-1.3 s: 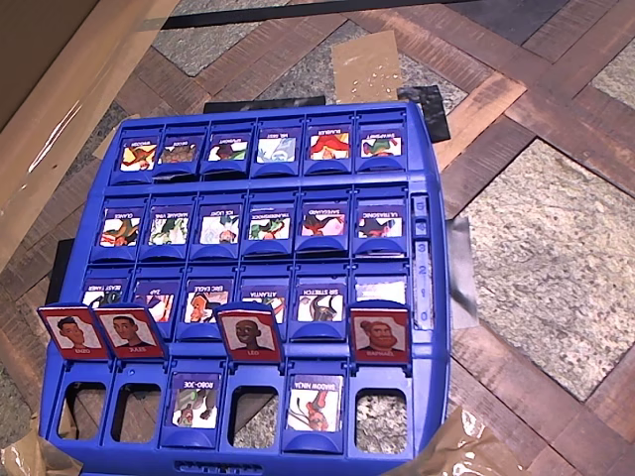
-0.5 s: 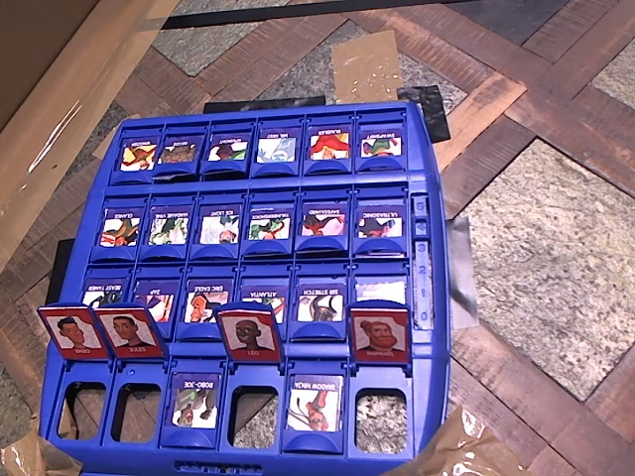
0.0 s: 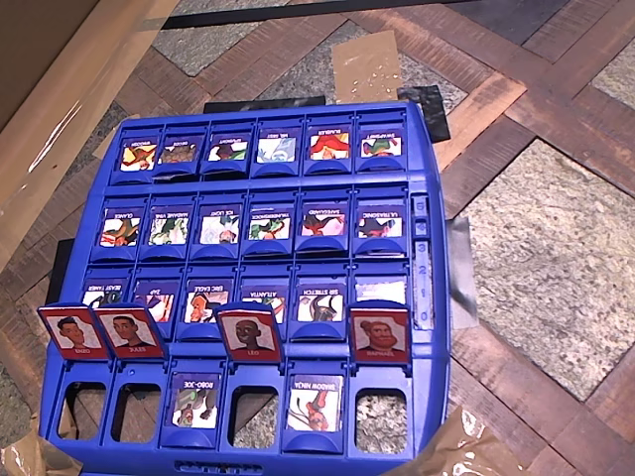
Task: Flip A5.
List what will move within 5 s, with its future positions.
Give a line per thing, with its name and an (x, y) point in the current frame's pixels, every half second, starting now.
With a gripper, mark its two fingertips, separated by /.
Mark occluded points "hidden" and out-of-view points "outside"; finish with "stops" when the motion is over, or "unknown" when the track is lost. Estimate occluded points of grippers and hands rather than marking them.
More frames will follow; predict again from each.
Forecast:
red robot gripper: outside outside outside outside outside outside outside (205, 205)/(209, 193) (280, 225)/(284, 213) (340, 252)/(344, 241) (359, 298)/(363, 287)

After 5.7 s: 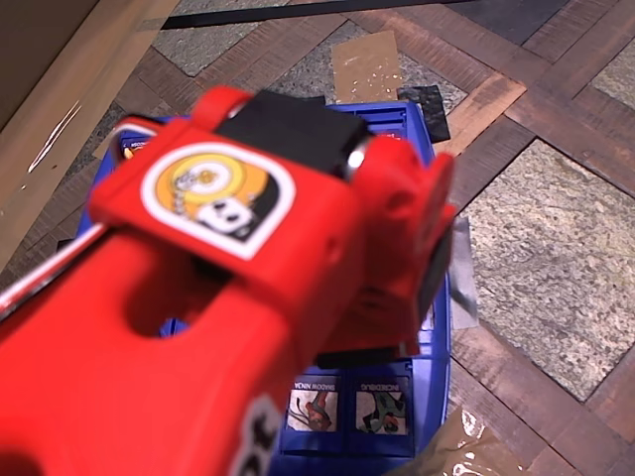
red robot gripper: (367, 345)/(371, 334) (360, 259)/(364, 248) (270, 175)/(274, 163) outside outside outside outside outside outside outside outside

